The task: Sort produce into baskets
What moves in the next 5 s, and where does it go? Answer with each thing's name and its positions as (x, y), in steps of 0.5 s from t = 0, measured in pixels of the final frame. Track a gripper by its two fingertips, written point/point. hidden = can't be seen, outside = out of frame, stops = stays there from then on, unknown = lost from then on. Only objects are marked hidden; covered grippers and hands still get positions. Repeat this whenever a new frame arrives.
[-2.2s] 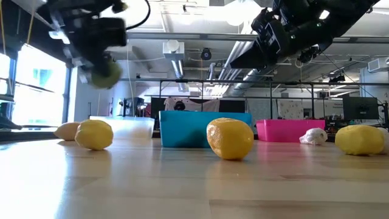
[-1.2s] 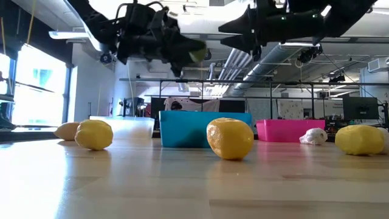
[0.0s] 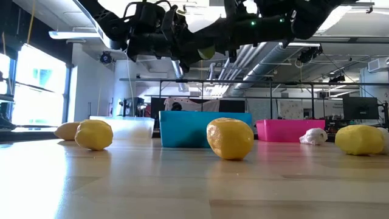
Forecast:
green lime: (204, 49) (231, 64) (258, 79) (292, 116) hidden hidden hidden hidden hidden hidden hidden
robot's left gripper: (216, 52)/(214, 44) (214, 58)/(214, 50) (213, 63)/(212, 56) (213, 64)/(212, 57) (213, 65)/(212, 59) (212, 67)/(213, 62) (212, 60)/(212, 60) (202, 67)/(202, 67) (183, 62)/(183, 62) (142, 71)/(140, 70) (90, 62)/(73, 55)
robot's right gripper: (195, 38)/(196, 43) (206, 30)/(207, 35) (246, 79)/(250, 80) (281, 118)/(286, 118) (282, 130)/(289, 129) (280, 119)/(289, 118) (270, 107)/(271, 107) (268, 101)/(268, 101) (260, 91)/(260, 91) (254, 81)/(254, 81) (253, 78)/(253, 78)

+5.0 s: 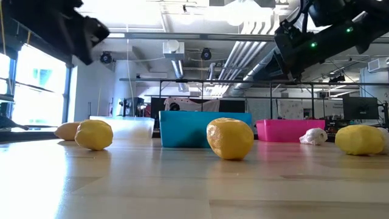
robot's left gripper: (90, 62)/(73, 55) outside outside outside outside outside (158, 93)/(158, 93) (175, 118)/(175, 118) (182, 111)/(182, 111) (186, 71)/(187, 68) (169, 58)/(168, 52)
robot's right gripper: (253, 78)/(253, 78) (254, 79)/(254, 79) (255, 81)/(255, 81) (255, 82)/(255, 82) (255, 82)/(255, 82) (255, 82)/(255, 82) (255, 82)/(255, 82) (255, 82)/(255, 82) (255, 82)/(255, 82) (255, 78)/(255, 78) (265, 86)/(265, 86)

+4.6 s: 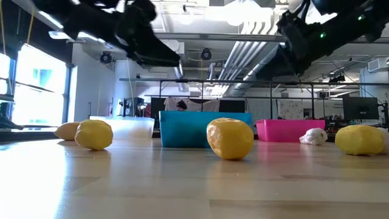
yellow lemon: (360, 140) (360, 140) (360, 139) (360, 139) (349, 137) (261, 97) (238, 75) (215, 52) (204, 42) stops
robot's left gripper: (181, 64)/(182, 60) (169, 58)/(168, 52) (169, 57)/(168, 52) (169, 57)/(168, 52) (169, 57)/(168, 52) (171, 43)/(167, 34) (171, 25)/(166, 15) (192, 39)/(193, 24) (194, 36)/(194, 18) (198, 41)/(198, 28) (199, 40)/(198, 33)
robot's right gripper: (256, 76)/(256, 76) (267, 88)/(267, 89) (327, 115)/(339, 113) (348, 137)/(365, 129) (339, 142)/(350, 137) (254, 94)/(259, 94) (208, 46)/(212, 48) (203, 38)/(206, 39) (201, 36)/(204, 38) (199, 34)/(202, 36) (197, 33)/(205, 37)

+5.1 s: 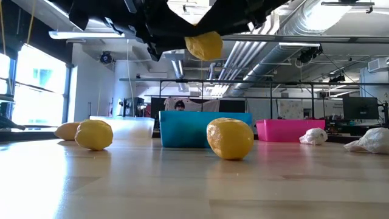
yellow lemon: (204, 41) (184, 65) (152, 95) (130, 120) (123, 131) stops
glossy orange-yellow lemon: (230, 139) (230, 139) (230, 139) (230, 139) (230, 139) (229, 138) (237, 139) (217, 104) (186, 41) (176, 19) (171, 24)
robot's left gripper: (199, 42)/(199, 34) (181, 61)/(183, 58) (137, 99)/(141, 98) (132, 110)/(138, 110) (144, 96)/(150, 93) (154, 58)/(156, 50) (154, 55)/(156, 48) (156, 38)/(147, 29) (159, 16)/(148, 24) (176, 11)/(167, 23) (176, 13)/(171, 23)
robot's right gripper: (198, 29)/(206, 34) (219, 15)/(226, 22) (225, 36)/(230, 39) (221, 41)/(227, 46) (224, 51)/(233, 65) (215, 101)/(234, 115) (214, 143)/(234, 147) (206, 115)/(214, 118) (166, 29)/(173, 46) (159, 8)/(166, 29) (159, 4)/(169, 37)

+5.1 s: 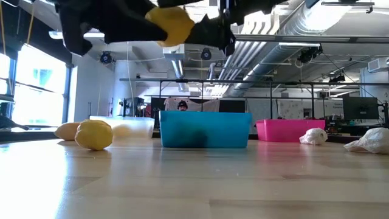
glossy orange-yellow lemon: (170, 26) (147, 70) (117, 108) hidden hidden hidden hidden hidden hidden hidden hidden
white garlic bulb: (314, 137) (314, 137) (314, 137) (314, 137) (314, 137) (314, 137) (314, 137) (314, 137) (312, 137) (295, 136) (258, 132)
robot's left gripper: (173, 21)/(168, 30) (149, 68)/(150, 72) (115, 107)/(120, 109) (115, 113)/(123, 115) (120, 93)/(126, 94) (139, 55)/(139, 55) (136, 30)/(136, 30) (133, 20)/(133, 20) (133, 22)/(133, 22) stops
robot's right gripper: (162, 0)/(172, 34) (201, 8)/(210, 26) (202, 14)/(210, 30) (205, 21)/(213, 34) (211, 31)/(219, 40) (231, 65)/(231, 65) (275, 69)/(275, 69) (300, 105)/(309, 103) (301, 126)/(316, 121) (304, 145)/(315, 144) (263, 94)/(264, 94)

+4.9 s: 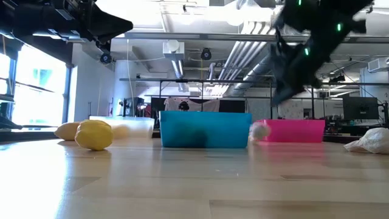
white garlic bulb: (259, 131) (253, 135) (252, 135) (249, 132) (247, 129) (244, 125) (229, 93) (227, 106) hidden hidden hidden
robot's left gripper: (133, 24)/(133, 24) (133, 25)/(133, 24) (133, 26)/(133, 26) (132, 29)/(132, 29) (132, 29)/(132, 29) (132, 29)/(132, 29) (133, 30)/(133, 30) (133, 30)/(133, 30) (133, 32)/(133, 32) stops
robot's right gripper: (270, 106)/(271, 106) (259, 101)/(266, 102) (246, 132)/(257, 131) (245, 135)/(255, 134) (237, 134)/(247, 134) (241, 130)/(243, 130) (230, 89)/(232, 91) (228, 104)/(232, 107) (241, 66)/(247, 73) outside outside

